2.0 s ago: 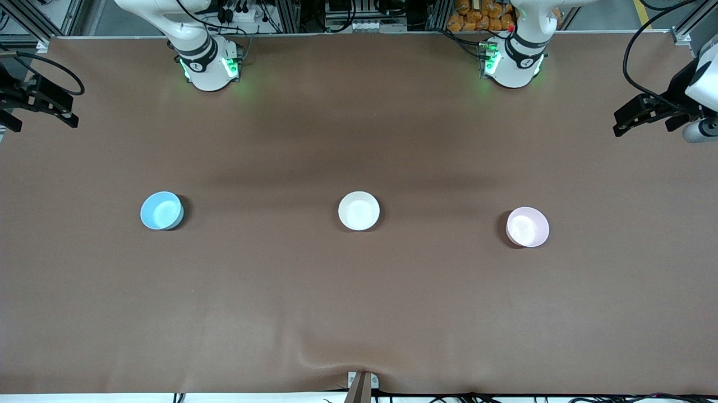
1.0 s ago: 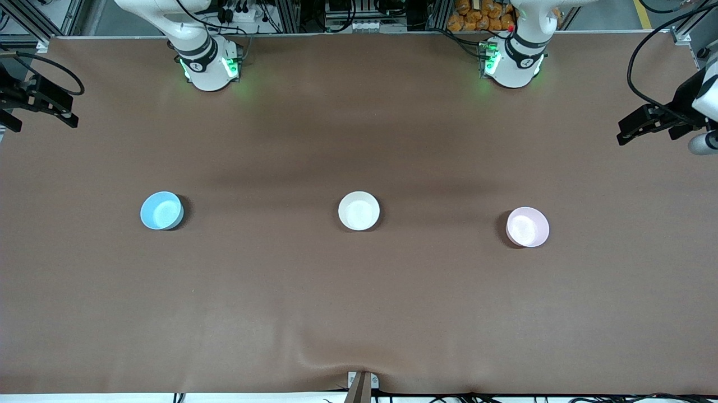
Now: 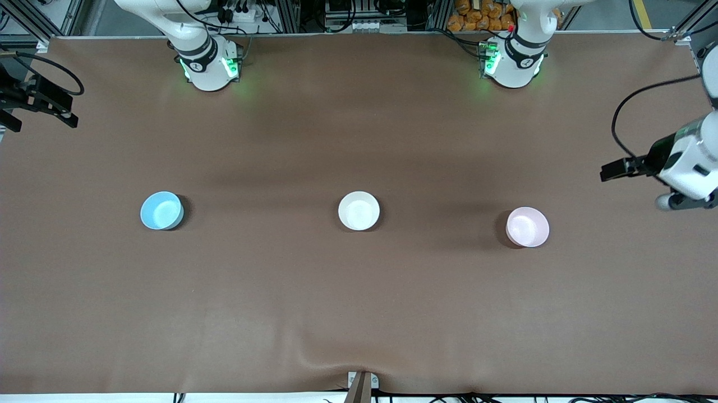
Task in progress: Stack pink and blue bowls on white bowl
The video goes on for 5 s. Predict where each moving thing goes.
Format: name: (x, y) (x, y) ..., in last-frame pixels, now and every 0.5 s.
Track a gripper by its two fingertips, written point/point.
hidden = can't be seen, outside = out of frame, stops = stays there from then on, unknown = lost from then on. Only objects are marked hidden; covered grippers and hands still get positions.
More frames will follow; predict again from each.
pink bowl: (527, 227) (527, 227) (527, 227) (527, 227) (527, 227) (527, 227) (527, 227) (527, 228) (508, 228) (442, 219) (384, 206)
robot's left gripper: (603, 179)/(643, 173) (585, 204)/(621, 198) (568, 218)/(600, 213) (556, 221)/(587, 216) (544, 224)/(574, 220) (535, 225)/(563, 222) (534, 225)/(556, 222) (543, 224)/(545, 224) (534, 230)/(535, 230) (469, 221)/(470, 221) (404, 202)/(405, 202)

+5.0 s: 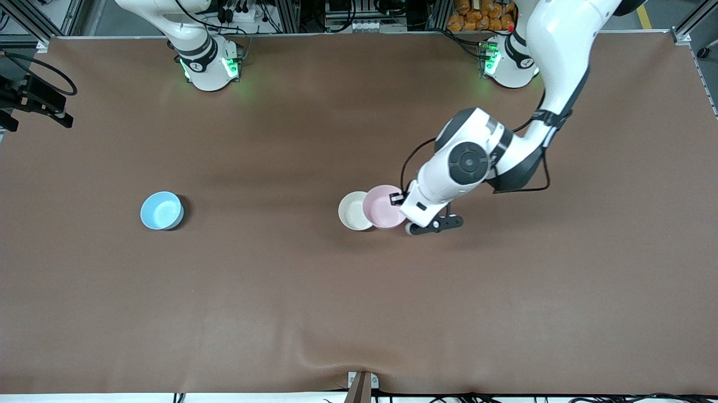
pink bowl: (385, 206) (364, 198) (358, 201) (358, 204) stops
robot's left gripper: (405, 202)/(406, 202) (383, 193)/(384, 193) (376, 196)/(377, 196) (375, 199)/(376, 199) (374, 200)/(377, 199) (374, 211)/(399, 203) (495, 205)/(530, 190) (564, 174)/(608, 165) (591, 175)/(635, 167) stops
robot's right gripper: (18, 127)/(69, 123) (21, 124)/(71, 121) (19, 123)/(69, 120) (19, 123)/(69, 120) (19, 123)/(69, 120) (20, 125)/(70, 122) (23, 151)/(69, 151) (57, 196)/(95, 197) (93, 210)/(123, 209) (123, 217)/(141, 215) (136, 216)/(143, 215)

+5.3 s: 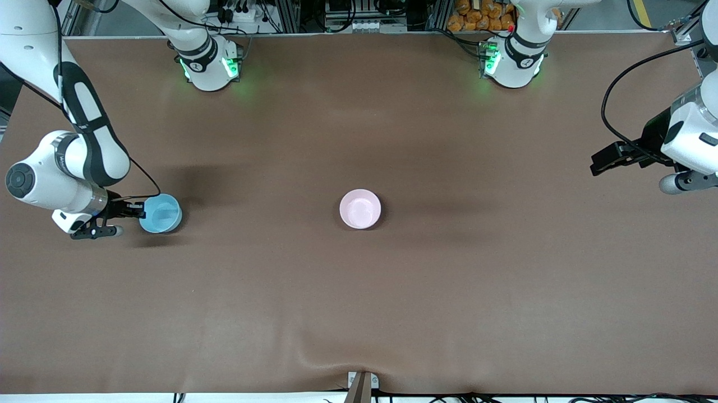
blue bowl: (159, 213) (189, 217) (251, 216) (322, 201) (356, 195) (356, 201) (357, 205) stops
robot's right gripper: (141, 215)/(142, 214) (158, 217)/(159, 217) (234, 214)/(235, 214) (307, 195)/(308, 195) (342, 185)/(342, 185) (339, 194)/(340, 195) (341, 197)/(341, 197) (333, 202)/(349, 210) (272, 244)/(299, 261) (197, 268)/(225, 287) (136, 242)/(173, 256)

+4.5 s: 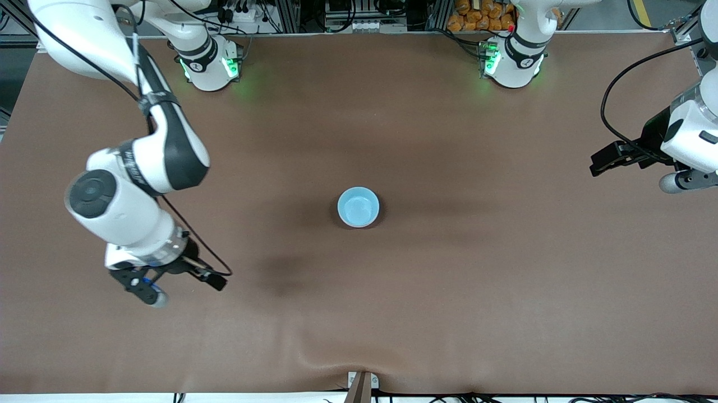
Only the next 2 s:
robot's right gripper: (193, 268)/(220, 287) (127, 237)/(165, 251) (67, 168)/(115, 177) (53, 141)/(102, 147) (43, 146)/(93, 152)

